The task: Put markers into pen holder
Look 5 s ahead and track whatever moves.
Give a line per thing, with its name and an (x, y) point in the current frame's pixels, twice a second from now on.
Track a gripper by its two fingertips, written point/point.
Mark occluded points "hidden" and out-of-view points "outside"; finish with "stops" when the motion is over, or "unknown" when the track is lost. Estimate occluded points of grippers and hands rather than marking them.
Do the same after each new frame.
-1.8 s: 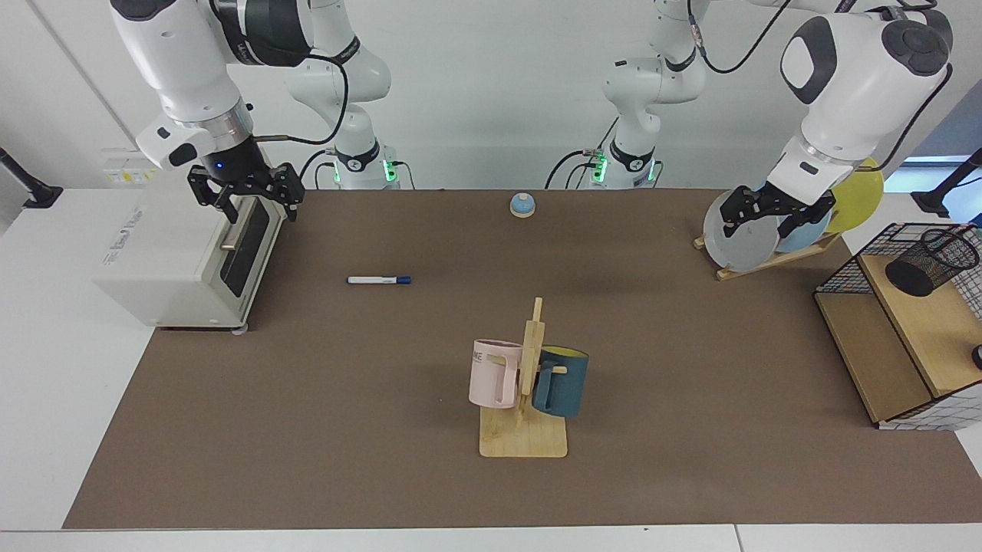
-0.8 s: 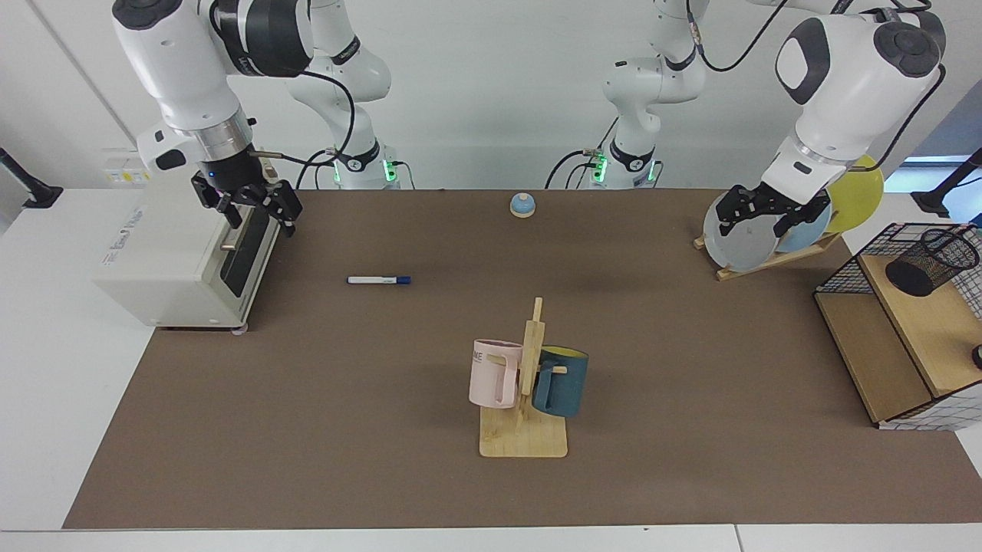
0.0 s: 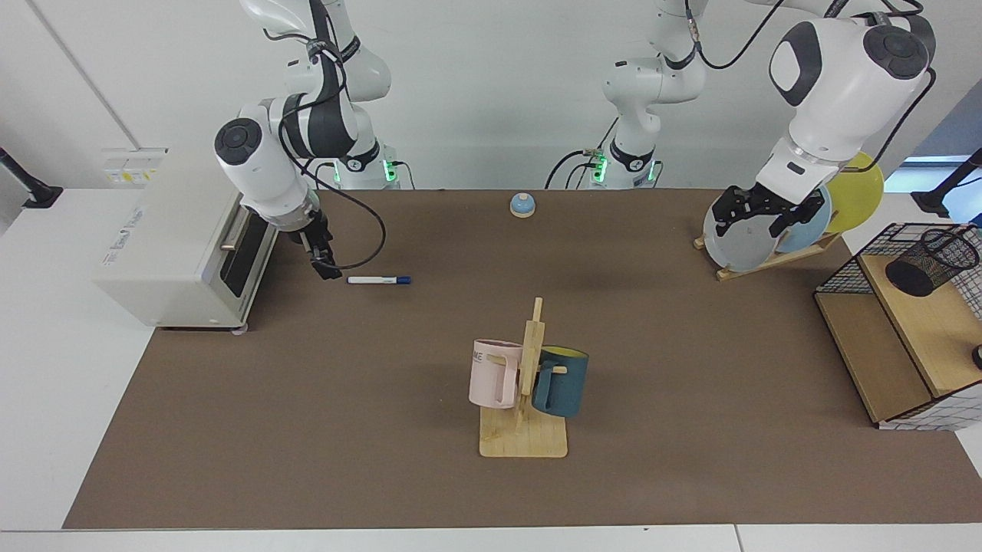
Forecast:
white marker with blue cap: (379, 279) (379, 279) (379, 279) (379, 280) (383, 273) (401, 243) (460, 202) (537, 192) (576, 204) (594, 209) (592, 211)
robot's left gripper: (721, 233)/(771, 234) (719, 232)/(769, 233) (718, 232)/(768, 233) (717, 230)/(766, 231) (716, 230)/(765, 231) (709, 228)/(760, 233) (675, 216)/(727, 233) (670, 201)/(709, 234) (657, 191)/(673, 224) (645, 200)/(646, 233) (622, 202)/(619, 226)
robot's right gripper: (330, 242)/(338, 276) (350, 254)/(354, 288) (355, 264)/(358, 298) (356, 267)/(360, 298) (360, 281)/(361, 288) (373, 249)/(375, 256) (436, 203)/(438, 210) (508, 200)/(507, 207) (550, 211)/(548, 218) (563, 216)/(561, 224) (563, 217)/(561, 224)

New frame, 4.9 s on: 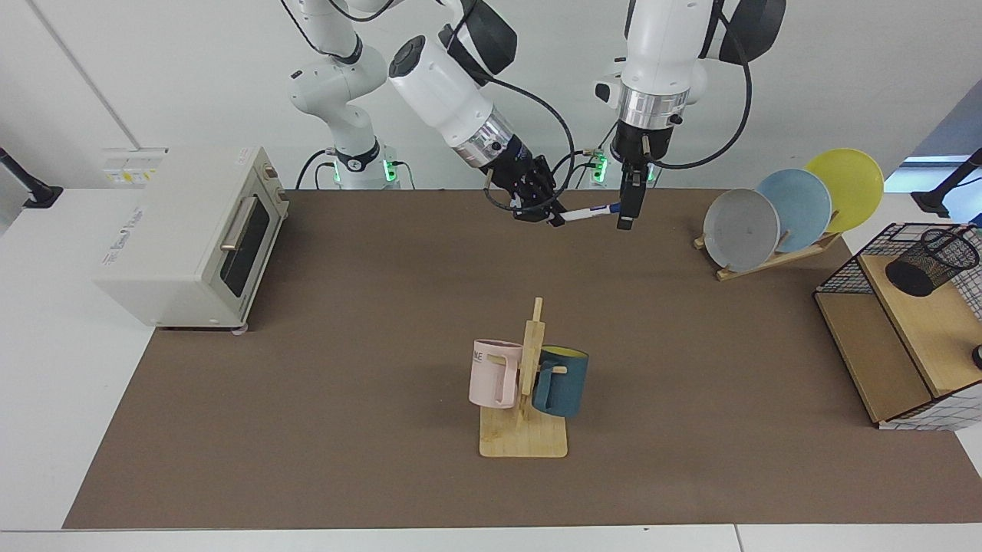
white marker with blue cap: (592, 212) (592, 210) (615, 217) (667, 226) (777, 233) (881, 222) (946, 211) (970, 230) (964, 257) (949, 264) (947, 264)
robot's left gripper: (624, 199)/(622, 228) (612, 212)/(612, 218) (616, 211)/(615, 217) (700, 225)/(702, 232) (822, 217)/(827, 224) (932, 197)/(939, 205) outside outside outside (913, 223)/(960, 259) (802, 254)/(857, 277)
robot's right gripper: (563, 217)/(561, 224) (563, 215)/(562, 222) (557, 210)/(554, 229) (472, 191)/(490, 220) (348, 209)/(387, 222) (292, 222)/(345, 223) (270, 216)/(326, 215) (257, 218)/(314, 218) stops

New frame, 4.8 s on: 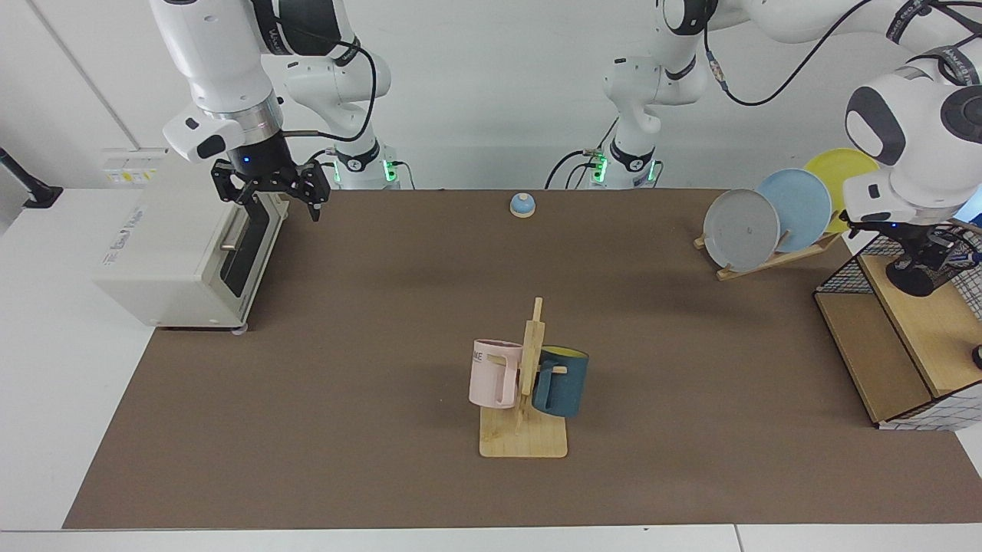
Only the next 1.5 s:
robot's left gripper: (853, 239)/(907, 268) (758, 264)/(811, 281) (728, 246)/(782, 253) (741, 225)/(795, 228)

